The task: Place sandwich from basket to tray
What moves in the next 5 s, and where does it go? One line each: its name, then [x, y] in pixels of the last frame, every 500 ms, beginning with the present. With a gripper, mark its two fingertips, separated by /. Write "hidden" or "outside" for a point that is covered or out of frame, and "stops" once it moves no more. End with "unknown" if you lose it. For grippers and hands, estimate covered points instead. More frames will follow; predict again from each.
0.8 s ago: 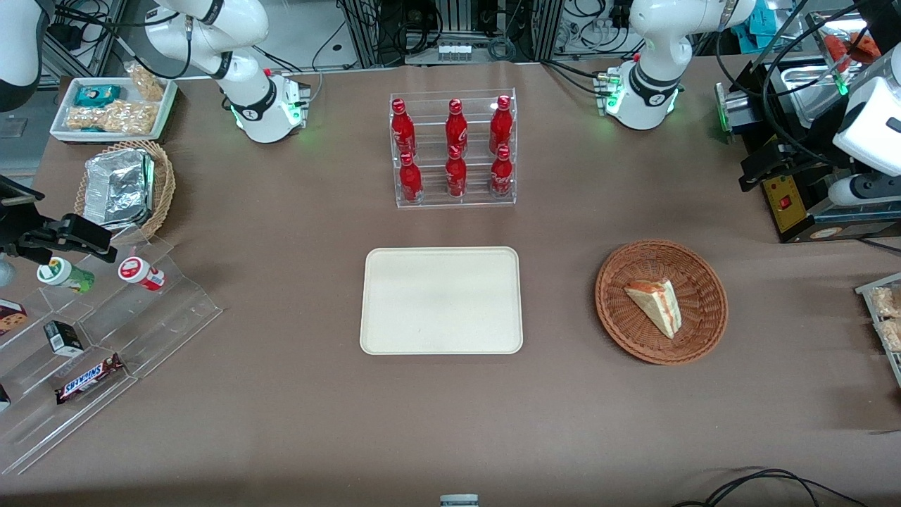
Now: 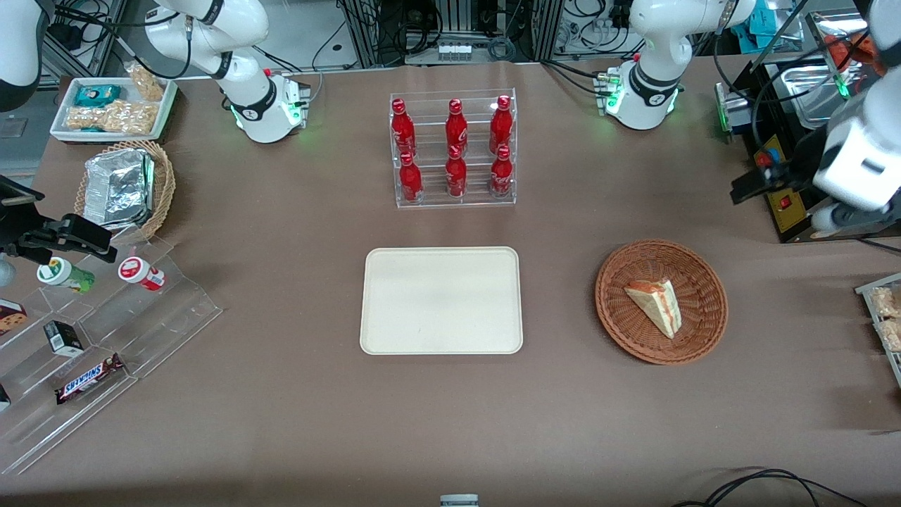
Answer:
triangular sandwich: [656, 306] [656, 306] [656, 306] [656, 306] [656, 306] [656, 306] [614, 304] [553, 302] [490, 300] [460, 303] [436, 305]
gripper: [737, 198]/[791, 186] [702, 263]/[742, 242] [676, 295]/[701, 267] [664, 299]/[687, 271] [657, 306]/[679, 279] [647, 303]/[665, 279] [653, 300]/[658, 293] [581, 286]/[589, 282] [486, 277]/[493, 276] [448, 283]/[454, 282] [434, 288]/[442, 287]

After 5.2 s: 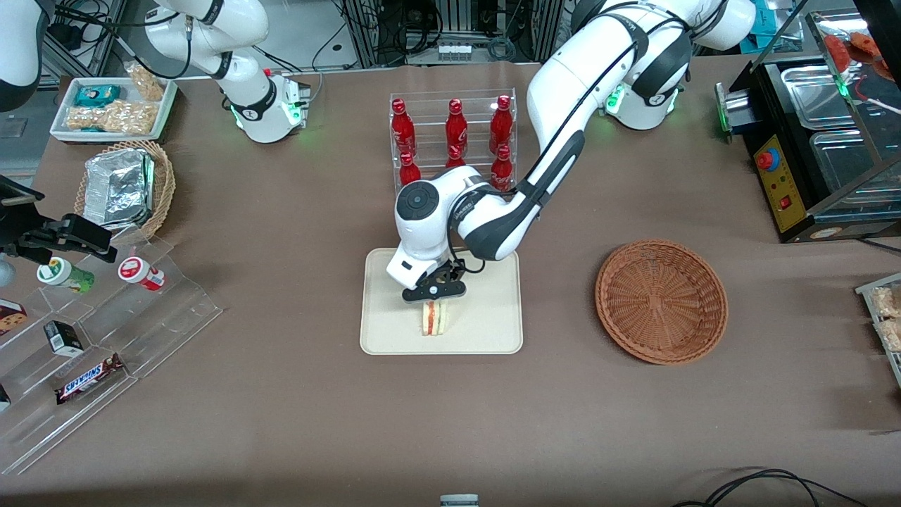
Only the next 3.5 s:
gripper: [427, 289]/[446, 286] [424, 298]/[461, 288] [486, 306]/[529, 287] [612, 281]/[662, 266] [729, 240]/[783, 229] [765, 210]/[821, 199] [762, 177]/[821, 166] [767, 175]/[828, 167]

